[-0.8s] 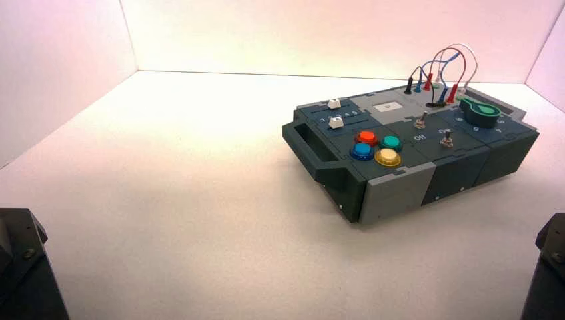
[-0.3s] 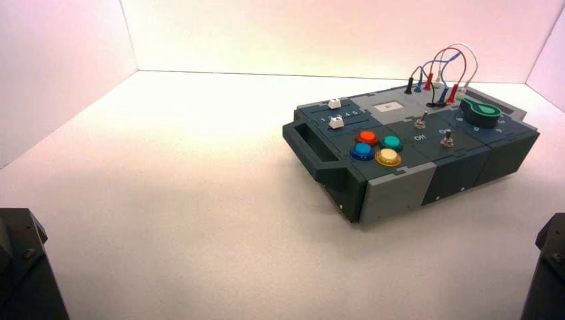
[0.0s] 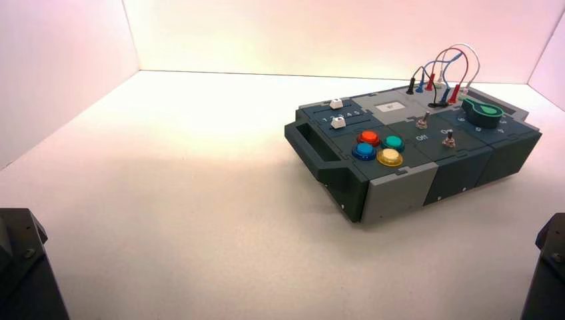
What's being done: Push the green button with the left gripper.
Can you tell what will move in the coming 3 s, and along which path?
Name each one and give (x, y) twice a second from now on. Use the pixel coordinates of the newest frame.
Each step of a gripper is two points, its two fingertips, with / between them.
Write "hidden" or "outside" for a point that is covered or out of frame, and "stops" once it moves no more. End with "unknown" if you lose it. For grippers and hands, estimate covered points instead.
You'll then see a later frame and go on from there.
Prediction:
robot's left gripper: outside (355, 69)/(355, 69) (401, 102)/(401, 102) (406, 126)/(406, 126) (405, 128)/(405, 128) (404, 135)/(404, 135) (404, 138)/(404, 138)

